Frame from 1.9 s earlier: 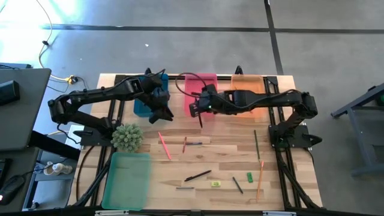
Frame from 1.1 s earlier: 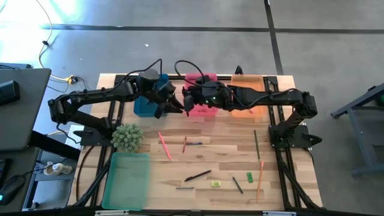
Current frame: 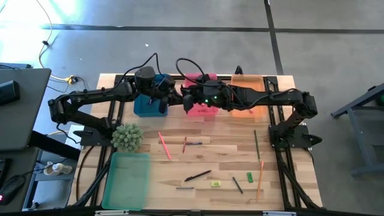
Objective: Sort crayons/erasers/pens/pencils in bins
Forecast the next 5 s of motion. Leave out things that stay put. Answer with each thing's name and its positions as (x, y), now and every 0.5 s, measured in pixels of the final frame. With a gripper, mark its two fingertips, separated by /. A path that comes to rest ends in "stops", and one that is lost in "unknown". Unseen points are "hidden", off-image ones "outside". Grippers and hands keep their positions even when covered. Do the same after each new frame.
dark pen: (184, 102) (181, 96) (163, 94) (150, 96) (149, 99) (147, 101) stops
robot's left gripper: (187, 102)/(187, 102) (185, 100)/(185, 100) (171, 91)/(171, 92) (150, 95)/(151, 95) (150, 99)/(150, 99) (148, 100)/(151, 101) (147, 91)/(151, 95) (154, 91)/(157, 95) (159, 100)/(161, 105) (163, 107)/(165, 111) (166, 114)/(169, 118)
robot's right gripper: (182, 90)/(183, 89) (183, 92)/(188, 89) (196, 80)/(202, 76) (209, 74)/(214, 70) (215, 67)/(220, 62) (216, 65)/(221, 60) (216, 75)/(222, 71) (217, 94)/(223, 90) (224, 123)/(229, 118) (234, 141)/(237, 137) (250, 151)/(255, 146)

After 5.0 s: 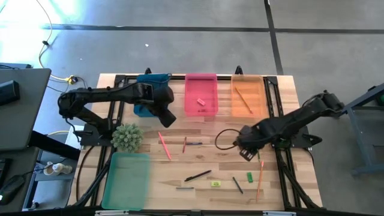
robot's left gripper: (166, 114)/(169, 118) (165, 127)/(169, 131) (165, 131)/(168, 134) (165, 130)/(168, 134) (166, 131)/(168, 135) (166, 130)/(168, 135) (161, 132)/(163, 137) (154, 119)/(157, 123) (148, 109)/(150, 114) stops
robot's right gripper: (250, 151)/(255, 146) (250, 160)/(255, 158) (250, 170)/(257, 168) (247, 175)/(252, 174) (247, 178)/(253, 177) (248, 179)/(254, 178) (250, 178)/(252, 178) (249, 179)/(251, 178) (236, 170)/(239, 170) (214, 146)/(216, 147) (199, 118)/(200, 118)

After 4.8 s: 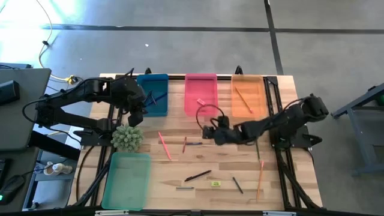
green eraser: hidden hidden (202, 97) (205, 99) hidden hidden hidden (208, 106) stops
robot's left gripper: (147, 107)/(148, 112) (147, 106)/(149, 111) (152, 96)/(156, 99) (159, 100)/(163, 102) (171, 113)/(175, 116) (176, 125)/(181, 127) (179, 135)/(183, 137) (177, 139)/(184, 143) (178, 144)/(185, 147) stops
robot's right gripper: (203, 130)/(205, 130) (195, 105)/(196, 104) (200, 100)/(201, 98) (207, 103)/(207, 101) (208, 102)/(209, 100) (210, 104)/(211, 103) (211, 106)/(212, 102) (212, 104)/(215, 99) (213, 96)/(217, 90) (215, 90)/(219, 85) (217, 89)/(221, 84)

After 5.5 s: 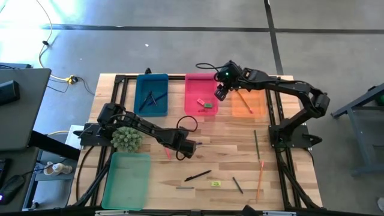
red crayon: hidden hidden hidden hidden (171, 146) hidden hidden hidden hidden hidden (136, 178)
robot's left gripper: (176, 143)/(181, 146) (177, 144)/(179, 145) (178, 146)/(179, 146) (180, 147)/(181, 147) (163, 152)/(164, 153) (133, 175)/(134, 176) (133, 180)/(134, 180) (132, 179)/(133, 179) (129, 180)/(136, 181) (140, 163)/(147, 164) (147, 130)/(152, 133)
robot's right gripper: (218, 87)/(222, 82) (220, 79)/(224, 74) (221, 79)/(225, 74) (221, 79)/(225, 74) (221, 79)/(225, 74) (220, 79)/(225, 74) (220, 79)/(224, 74) (225, 87)/(229, 82) (229, 88)/(231, 82) (233, 81)/(236, 74) (239, 97)/(243, 92)

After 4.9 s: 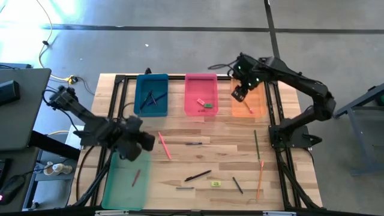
robot's left gripper: (146, 134)/(152, 137) (151, 120)/(155, 124) (166, 123)/(167, 129) (168, 119)/(169, 125) (168, 116)/(169, 122) (167, 116)/(169, 122) (167, 116)/(169, 122) (167, 113)/(169, 119) (167, 113)/(169, 119) (167, 112)/(169, 118) (161, 110)/(164, 115)
robot's right gripper: (237, 93)/(241, 88) (243, 112)/(249, 109) (244, 125)/(250, 124) (240, 134)/(247, 133) (239, 144)/(246, 143) (247, 149)/(254, 147) (257, 150)/(264, 148) (256, 152)/(263, 151) (255, 155)/(262, 154) (257, 155)/(261, 154) (258, 155)/(259, 155)

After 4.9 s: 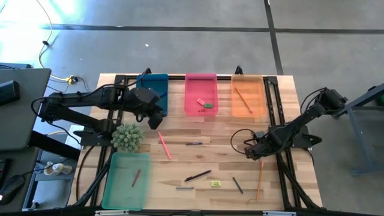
green pencil: (257, 146) (250, 145) (241, 145) (230, 142) (221, 136) (214, 131) (209, 129) (196, 126) (192, 123) (192, 116) (205, 102)
robot's left gripper: (163, 110)/(166, 115) (154, 114)/(157, 118) (156, 117)/(159, 122) (167, 127)/(168, 132) (178, 130)/(178, 134) (178, 136)/(177, 141) (184, 130)/(182, 135) (188, 122)/(187, 127) (189, 117)/(188, 122) (189, 106)/(188, 111) (188, 103)/(188, 107)
robot's right gripper: (258, 155)/(259, 155) (255, 155)/(255, 155) (244, 154)/(244, 154) (232, 153)/(232, 153) (221, 148)/(221, 148) (215, 143)/(215, 143) (209, 140)/(209, 140) (197, 135)/(197, 135) (194, 133)/(194, 133) (193, 125)/(193, 125) (207, 110)/(207, 110)

